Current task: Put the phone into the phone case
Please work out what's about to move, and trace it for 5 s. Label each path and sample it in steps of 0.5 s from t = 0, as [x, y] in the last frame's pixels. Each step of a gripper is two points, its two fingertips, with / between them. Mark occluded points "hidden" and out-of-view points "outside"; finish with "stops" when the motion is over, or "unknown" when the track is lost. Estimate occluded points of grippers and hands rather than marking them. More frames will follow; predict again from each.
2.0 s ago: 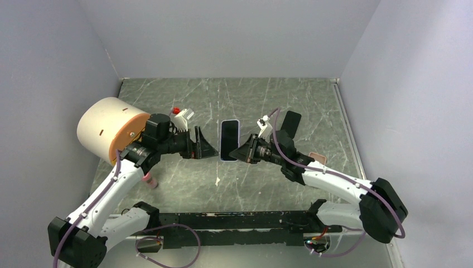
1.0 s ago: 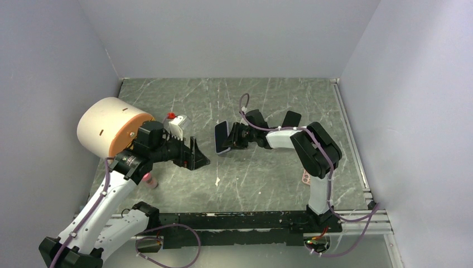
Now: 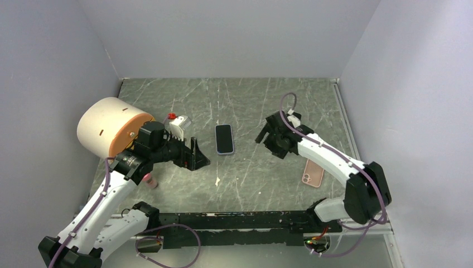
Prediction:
pink phone case: [314, 170] [314, 170] [314, 170] [314, 170] [308, 166] [302, 167] [302, 167] [302, 167] [302, 167] [289, 167] [276, 166]
robot's right gripper: [258, 142]/[273, 152] [288, 159]/[301, 171] [297, 159]/[309, 169] [300, 160]/[310, 168] [302, 163]/[305, 165] [280, 160]/[280, 160] [257, 164]/[258, 164] [278, 146]/[297, 153] [292, 155]/[311, 166] [294, 158]/[313, 169] [289, 158]/[305, 165]

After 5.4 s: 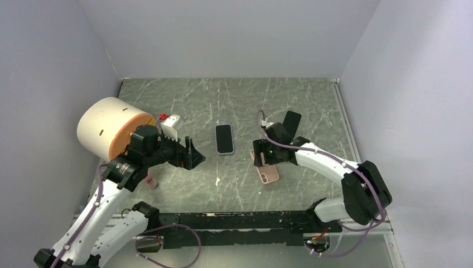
pink phone case: [265, 166] [260, 167] [255, 169] [250, 171] stops
black phone: [290, 124] [290, 124] [290, 124] [290, 124] [290, 124] [290, 124] [290, 124] [290, 124] [290, 127] [290, 135] [290, 151]
robot's left gripper: [188, 151]/[204, 157] [167, 146]/[187, 149] [167, 146]/[187, 149] [166, 147]/[186, 150] [167, 147]/[187, 150] [167, 147]/[187, 150] [167, 147]/[187, 150] [167, 147]/[187, 150] [167, 147]/[187, 150] [175, 149]/[194, 152] [195, 151]/[209, 153]
robot's right gripper: [256, 164]/[271, 160] [245, 176]/[247, 159] [248, 180]/[243, 160] [237, 162]/[246, 141] [266, 127]/[287, 130] [281, 124]/[299, 132] [284, 121]/[301, 130] [282, 119]/[299, 127] [284, 120]/[298, 126] [286, 130]/[300, 136] [285, 144]/[300, 150]

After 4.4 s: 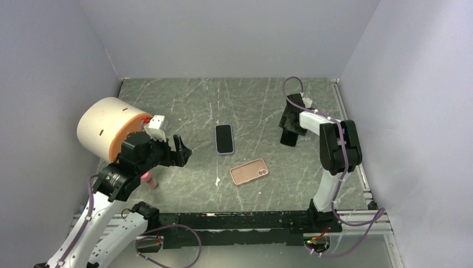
black phone: [290, 133] [290, 149] [288, 159] [282, 164] [274, 168] [268, 168] [263, 167] [263, 165] [265, 164] stops
robot's left gripper: [171, 148]/[191, 151] [191, 151]/[206, 153] [214, 158]/[227, 162] [224, 162]/[236, 167] [226, 166]/[236, 171] [232, 168]/[237, 170] [233, 176]/[233, 176] [235, 178]/[235, 178] [241, 184]/[244, 183] [238, 179]/[242, 179] [234, 181]/[239, 180]
robot's right gripper: [285, 127]/[299, 133] [285, 141]/[300, 147] [284, 153]/[299, 159] [276, 158]/[290, 163] [269, 162]/[284, 166] [263, 163]/[276, 168] [263, 163]/[270, 165] [262, 161]/[279, 169] [257, 160]/[276, 166] [258, 160]/[274, 163] [260, 159]/[277, 162]

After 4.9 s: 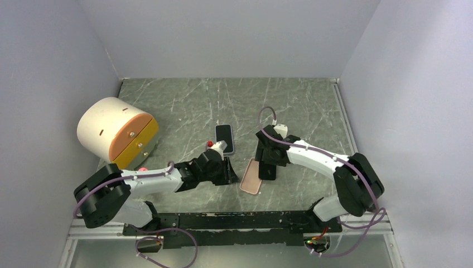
black phone: [268, 164] [261, 170] [253, 172] [251, 171] [248, 170] [245, 169] [245, 169] [245, 169] [246, 170] [247, 172] [248, 175]
robot's left gripper: [234, 180]/[239, 180] [233, 181]/[238, 181] [232, 182]/[237, 181] [230, 183]/[235, 183] [227, 182]/[234, 181] [226, 182]/[233, 181] [226, 162]/[234, 161] [234, 166]/[241, 166] [240, 168]/[244, 168] [243, 170]/[245, 170] [242, 173]/[244, 173]
robot's right gripper: [260, 159]/[276, 162] [253, 164]/[268, 170] [248, 164]/[261, 172] [247, 162]/[259, 172] [248, 169]/[256, 175] [248, 167]/[259, 174] [248, 169]/[263, 175] [251, 170]/[261, 175] stops

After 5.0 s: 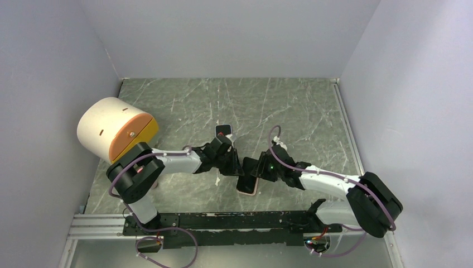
robot's left gripper: [241, 175]/[244, 174] [238, 185]/[244, 184] [240, 186]/[244, 185] [242, 187]/[245, 186] [242, 188]/[249, 188] [244, 188]/[249, 188] [245, 189]/[245, 189] [242, 184]/[248, 183] [238, 173]/[242, 171] [241, 177]/[244, 177] [242, 177]/[243, 177]
robot's right gripper: [251, 173]/[258, 175] [250, 172]/[260, 174] [254, 178]/[261, 180] [255, 180]/[259, 181] [257, 179]/[261, 181] [259, 182]/[263, 184] [258, 183]/[262, 184] [256, 179]/[265, 183] [257, 173]/[266, 176] [255, 175]/[264, 179] [251, 175]/[259, 179]

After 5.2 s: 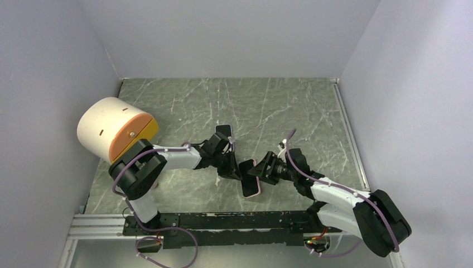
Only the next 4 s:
pink phone case: [250, 178] [249, 178] [248, 176] [245, 161] [242, 148] [242, 145] [242, 149] [242, 153] [240, 158]
black phone: [249, 178] [249, 178] [248, 176] [245, 160] [242, 148] [242, 145] [242, 149] [242, 153] [240, 158]
robot's left gripper: [240, 179]/[242, 178] [241, 179]/[242, 179] [235, 178]/[239, 177] [223, 152]/[235, 151] [227, 156]/[233, 156] [233, 158]/[235, 157] [235, 158]/[235, 158] [229, 157]/[233, 156] [229, 151]/[232, 150]
robot's right gripper: [248, 172]/[255, 177] [250, 176]/[254, 179] [250, 174]/[252, 175] [247, 160]/[248, 160] [246, 148]/[246, 147] [246, 146]/[246, 146] [246, 150]/[246, 149] [245, 154]/[245, 154] [245, 159]/[244, 158]

